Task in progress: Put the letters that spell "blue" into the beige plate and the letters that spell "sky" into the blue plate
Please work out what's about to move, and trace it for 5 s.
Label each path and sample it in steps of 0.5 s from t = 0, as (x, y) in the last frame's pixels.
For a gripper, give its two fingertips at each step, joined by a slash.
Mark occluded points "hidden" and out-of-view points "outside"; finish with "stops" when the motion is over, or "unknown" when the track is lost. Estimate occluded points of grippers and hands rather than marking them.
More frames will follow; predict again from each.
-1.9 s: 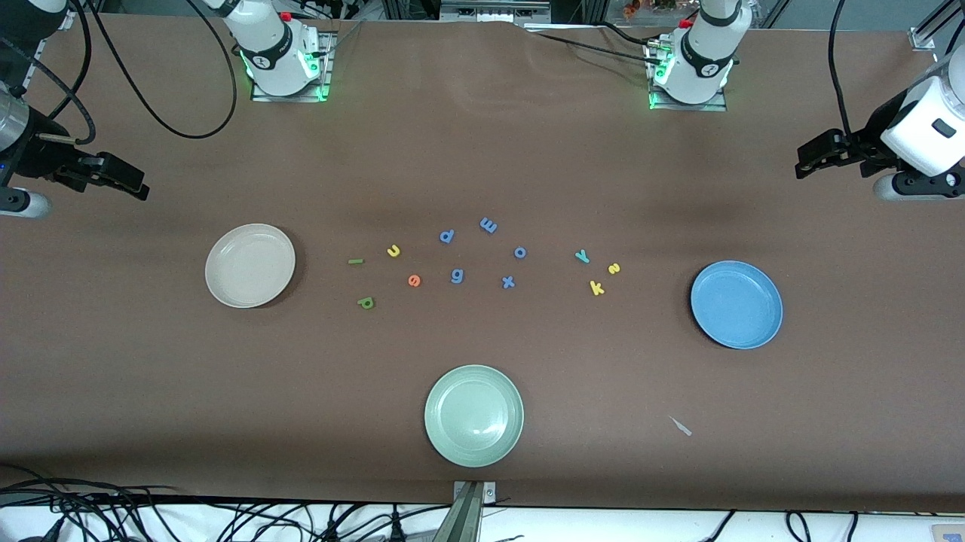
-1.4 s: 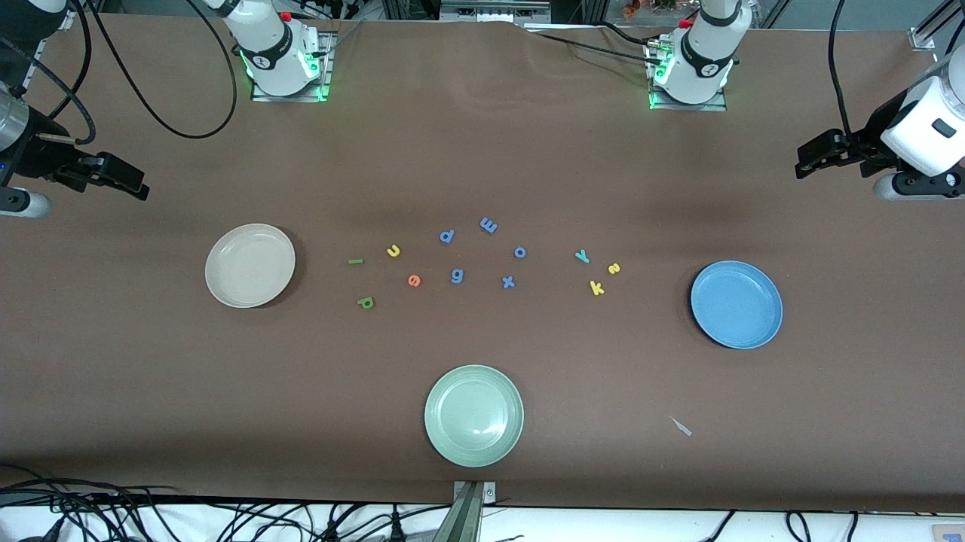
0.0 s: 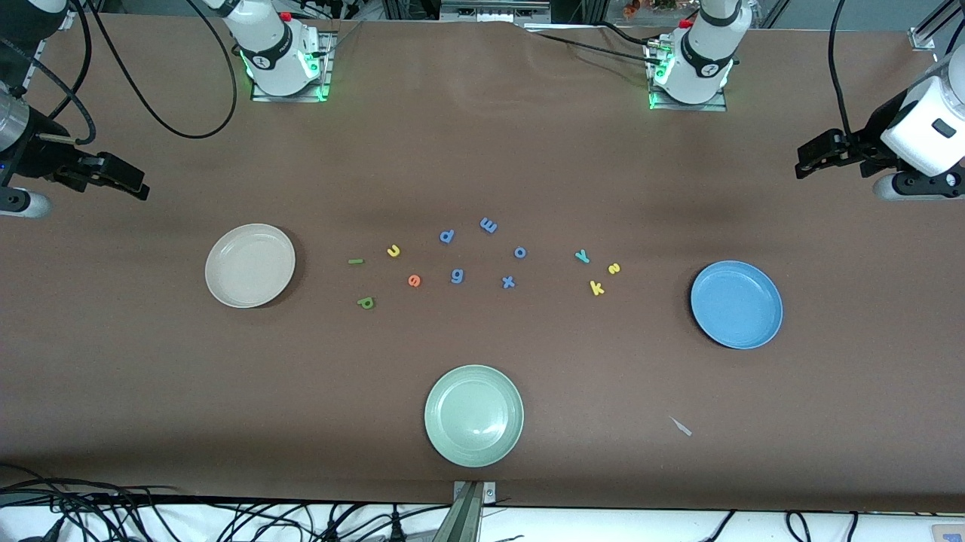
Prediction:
robot's right gripper: (90, 187)/(145, 195) (90, 187)/(145, 195) (90, 187)/(145, 195) (90, 187)/(145, 195) (90, 187)/(145, 195) (90, 187)/(145, 195) (94, 188)/(149, 195) (178, 219)/(231, 218) (280, 267)/(326, 259) (349, 270)/(390, 257) (372, 267)/(407, 250)

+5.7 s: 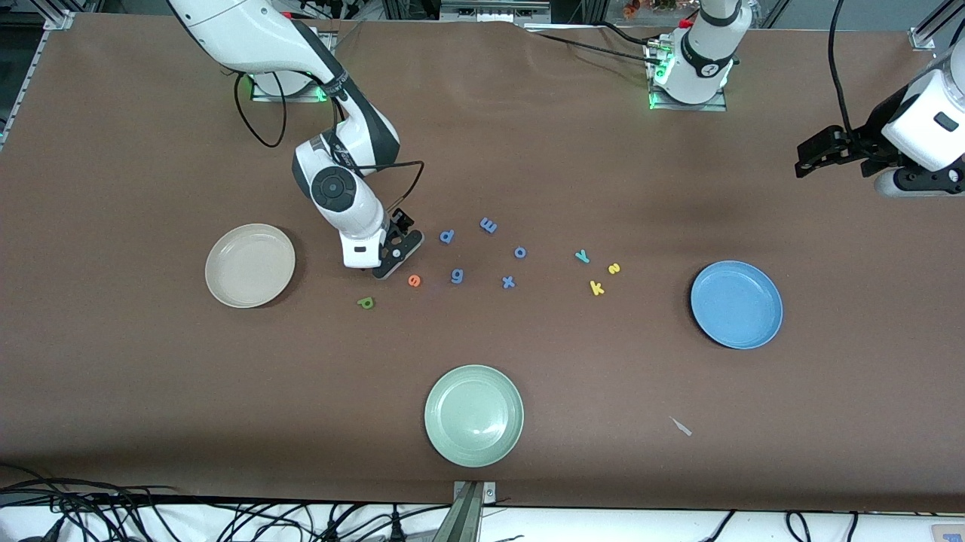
yellow letter u: hidden hidden hidden hidden (383, 256) (315, 263) (256, 271) (255, 286) stops
robot's left gripper: (800, 170)/(860, 170) (799, 170)/(859, 170) (791, 170)/(851, 171) (731, 221)/(780, 224) (657, 251)/(702, 258) (630, 269)/(671, 277) (608, 267)/(645, 275) (601, 261)/(633, 269) (610, 265)/(624, 269) (625, 275)/(635, 278) (707, 279)/(718, 281)
robot's right gripper: (378, 263)/(406, 237) (384, 256)/(407, 233) (387, 253)/(403, 236) (389, 255)/(399, 244) (381, 262)/(388, 254) (304, 264)/(313, 257) (246, 267)/(260, 260) (259, 269)/(300, 259) (325, 273)/(365, 274) (377, 279)/(415, 286) (392, 278)/(429, 286)

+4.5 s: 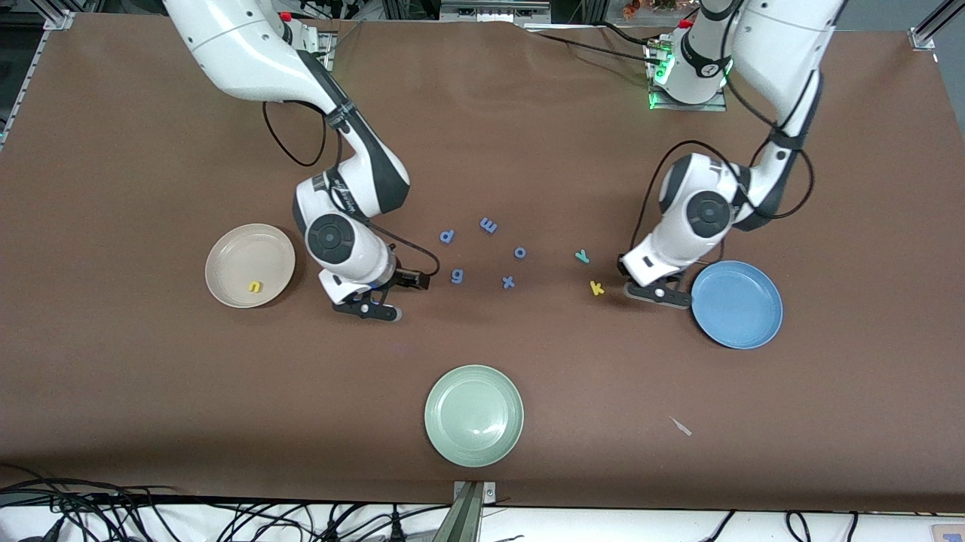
yellow letter k: (597, 288) (597, 288) (597, 288) (597, 288) (597, 288) (597, 289) (597, 291) (614, 292) (660, 291) (703, 291) hidden
robot's left gripper: (630, 277)/(640, 279) (713, 278)/(723, 280) (711, 272)/(736, 278) (657, 276)/(683, 282) (602, 281)/(628, 283) (581, 282)/(606, 280) (586, 283)/(596, 283) (618, 296)/(628, 296) (709, 292)/(719, 294) (710, 288)/(728, 292) (645, 278)/(669, 283)
robot's right gripper: (380, 279)/(418, 286) (393, 278)/(430, 285) (401, 279)/(431, 285) (409, 282)/(425, 284) (407, 285)/(418, 287) (312, 286)/(324, 284) (272, 267)/(284, 264) (262, 270)/(293, 262) (314, 286)/(353, 279) (343, 297)/(382, 293) (345, 301)/(382, 298)

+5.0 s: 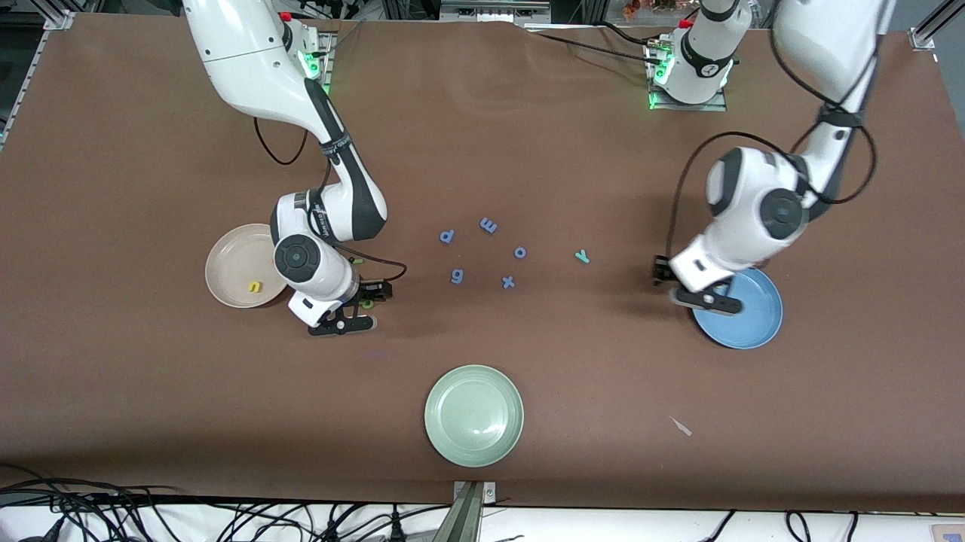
green letter b: (365, 303) (365, 303) (360, 302) (318, 290) (283, 274) hidden hidden hidden hidden (280, 269) (280, 269)
teal letter y: (582, 256) (582, 256) hidden hidden hidden hidden (728, 291) stops
robot's left gripper: (653, 279)/(676, 285) (575, 251)/(598, 255) (569, 252)/(596, 256) (574, 255)/(589, 258) (576, 257)/(586, 258) (658, 280)/(668, 281) (727, 284)/(737, 286) (726, 291)/(761, 299) (752, 276)/(795, 287) (797, 197)/(850, 212) (796, 150)/(857, 157)
robot's right gripper: (344, 301)/(382, 297) (354, 302)/(375, 300) (358, 303)/(373, 301) (299, 290)/(315, 286) (268, 271)/(283, 267) (263, 267)/(299, 262) (299, 259)/(338, 265) (316, 255)/(354, 264) (326, 256)/(359, 275) (351, 249)/(375, 277) (355, 251)/(368, 286)

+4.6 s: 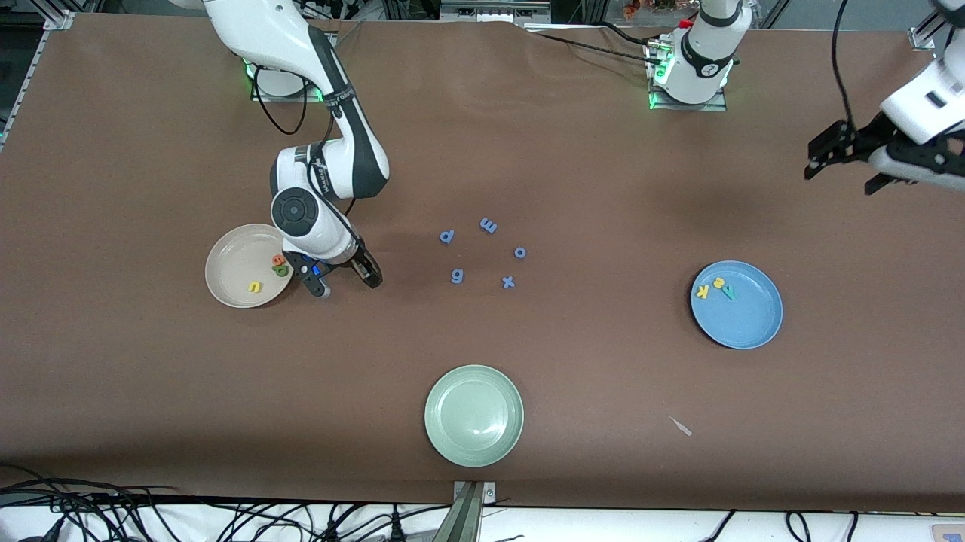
green letter l: hidden hidden (354, 260) hidden hidden hidden hidden hidden hidden hidden (276, 285)
robot's left gripper: (807, 177)/(862, 191) (793, 154)/(853, 159) (795, 181)/(853, 182) stops
robot's right gripper: (353, 247)/(376, 277) (353, 250)/(365, 286) (346, 244)/(356, 279) (350, 251)/(358, 278) (357, 259)/(361, 272) (358, 264)/(359, 267) (305, 255)/(308, 258) (260, 255)/(262, 257) (253, 251)/(268, 262) (233, 246)/(270, 268) (241, 239)/(284, 257)

